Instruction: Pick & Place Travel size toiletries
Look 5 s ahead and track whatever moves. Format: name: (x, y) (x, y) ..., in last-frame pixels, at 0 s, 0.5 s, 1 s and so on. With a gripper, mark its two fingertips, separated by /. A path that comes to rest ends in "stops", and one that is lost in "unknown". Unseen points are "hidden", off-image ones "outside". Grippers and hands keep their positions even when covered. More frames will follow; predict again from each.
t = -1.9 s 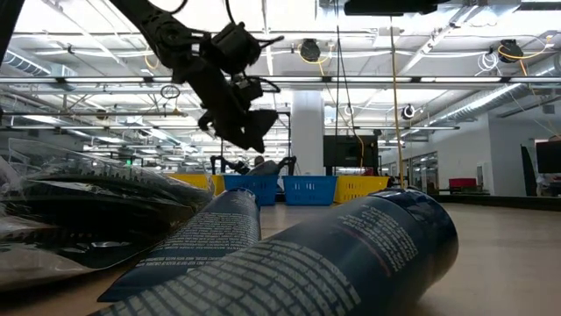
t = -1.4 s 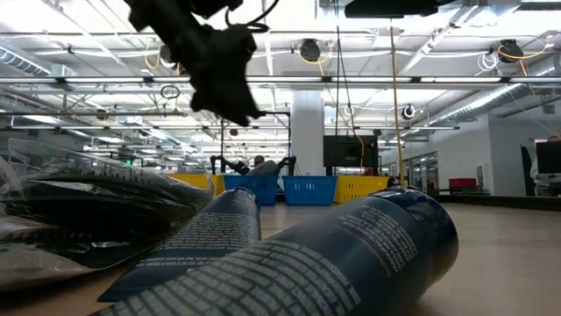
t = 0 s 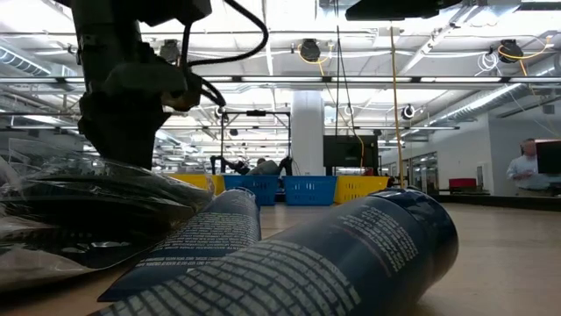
small white packet: hidden hidden hidden (149, 157) (179, 128) (230, 80) (280, 32) (297, 25) (305, 28) stops
robot's left gripper: (133, 192)/(141, 192) (121, 216)/(128, 219) (126, 216)/(129, 217) (145, 194)/(148, 194) (249, 87)/(252, 83) (287, 18)/(290, 15) outside outside outside stops
robot's right gripper: (348, 15)/(347, 18) (348, 15)/(347, 18) (347, 15)/(347, 18) (347, 15)/(347, 19) (342, 25)/(337, 33) (325, 7)/(329, 26) (301, 28)/(311, 42) (297, 26)/(309, 43) (296, 32)/(309, 47) (300, 35)/(305, 41) (304, 41)/(304, 41)

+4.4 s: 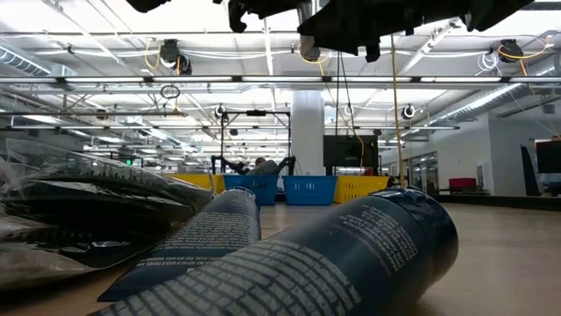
small white packet: (306, 29) (307, 31) (306, 32) (317, 69) (330, 107) (349, 143) (352, 160) hidden hidden hidden hidden
robot's left gripper: outside outside outside outside outside (255, 12)/(271, 12) (256, 17)/(272, 18) (256, 16)/(272, 17) (251, 37)/(266, 36) (212, 136)/(226, 128) (163, 190)/(178, 185)
robot's right gripper: (299, 33)/(306, 42) (303, 40)/(303, 40) (308, 45)/(308, 45) (320, 65)/(320, 65) (339, 117)/(339, 117) (357, 146)/(357, 146) (359, 162)/(359, 162) (357, 162)/(361, 162) (325, 134)/(329, 137) (313, 107)/(317, 112) (310, 98)/(312, 103)

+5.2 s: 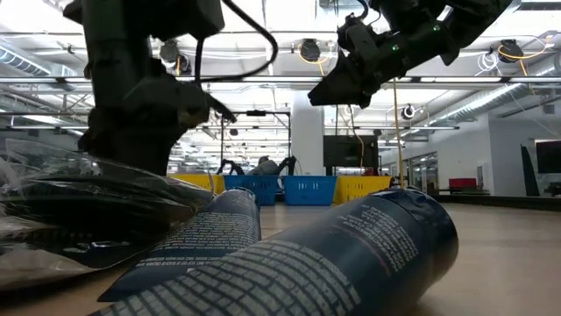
white and red packet: hidden hidden hidden hidden hidden hidden (264, 38) (285, 48) (289, 55) (292, 52) (294, 49)
robot's left gripper: (141, 213)/(156, 212) (139, 219)/(154, 219) (143, 218)/(153, 218) (155, 216)/(158, 216) (211, 137)/(214, 136) (268, 22)/(270, 20) (274, 12)/(278, 10) (292, 19)/(295, 17) (293, 26)/(297, 24) (295, 23)/(298, 21) (296, 20)/(299, 18)
robot's right gripper: (310, 97)/(312, 103) (308, 94)/(310, 99) (308, 94)/(310, 99) (308, 94)/(310, 99) (308, 94)/(310, 99) (307, 92)/(310, 98) (301, 75)/(303, 81) (300, 68)/(302, 75) (295, 64)/(299, 70) (294, 58)/(297, 65) (294, 54)/(297, 62)

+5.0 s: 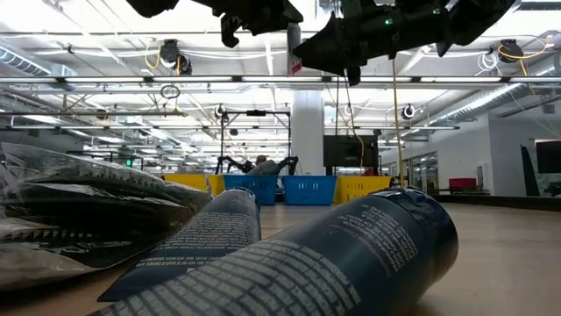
white and red packet: (295, 48) (292, 49) (290, 50) (288, 60) (303, 90) (334, 122) (352, 139) hidden hidden hidden hidden
robot's left gripper: (296, 20)/(299, 18) (297, 20)/(300, 17) (294, 22)/(298, 20) (276, 25)/(286, 21) (252, 2)/outside (251, 11)/(262, 10) (260, 16)/(270, 14) (260, 17)/(270, 14) (260, 24)/(271, 22) (262, 78)/(263, 75) (172, 135)/(163, 132)
robot's right gripper: (294, 54)/(297, 62) (287, 54)/(289, 61) (287, 61)/(288, 62) (290, 70)/(290, 70) (309, 103)/(309, 103) (342, 130)/(342, 130) (360, 144)/(360, 144) (363, 146)/(365, 146) (361, 145)/(366, 146) (348, 142)/(352, 144) (340, 136)/(343, 139)

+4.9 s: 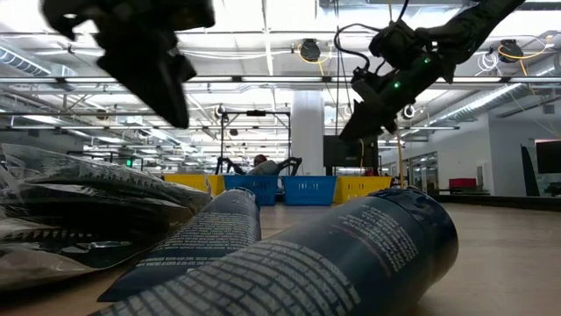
wrapped tan oval item: hidden hidden hidden hidden hidden hidden hidden hidden (217, 176) (250, 108) (273, 75)
black comb in plastic wrapper: (101, 191) (101, 191) (101, 191) (137, 191) (156, 193) (170, 196) (170, 196) (156, 199) stops
robot's left gripper: (188, 130)/(180, 127) (136, 128)/(122, 121) (122, 187)/(86, 189) (146, 203)/(117, 218) (175, 193)/(159, 208) (174, 175)/(159, 190) (191, 209)/(175, 226) (189, 214)/(189, 215) (204, 163)/(204, 163) (236, 80)/(236, 80) (252, 58)/(252, 58)
robot's right gripper: (341, 138)/(344, 140) (335, 132)/(338, 134) (334, 130)/(337, 133) (334, 130)/(337, 132) (334, 130)/(337, 132) (334, 130)/(337, 132) (334, 130)/(337, 133) (335, 132)/(338, 134) (335, 132)/(337, 134) (325, 118)/(325, 119) (318, 90)/(314, 91)

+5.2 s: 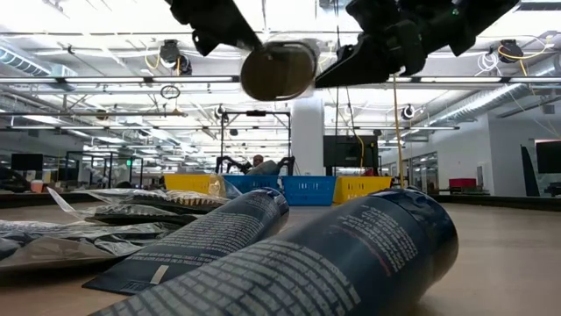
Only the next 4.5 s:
wrapped tan oval item: (279, 71) (287, 70) (295, 71) hidden hidden hidden hidden hidden hidden hidden
robot's left gripper: (259, 48)/(259, 48) (265, 49)/(265, 49) (285, 28)/(285, 28) (289, 22)/(289, 22) (240, 87)/(240, 86) (204, 172)/(210, 170) (197, 187)/(205, 180) (190, 206)/(199, 196) (200, 202)/(208, 191) (193, 208)/(201, 197)
robot's right gripper: (319, 83)/(313, 84) (320, 72)/(312, 74) (319, 53)/(309, 56) (316, 44)/(307, 47) (326, 80)/(318, 85) (323, 78)/(316, 82) (329, 73)/(320, 78) stops

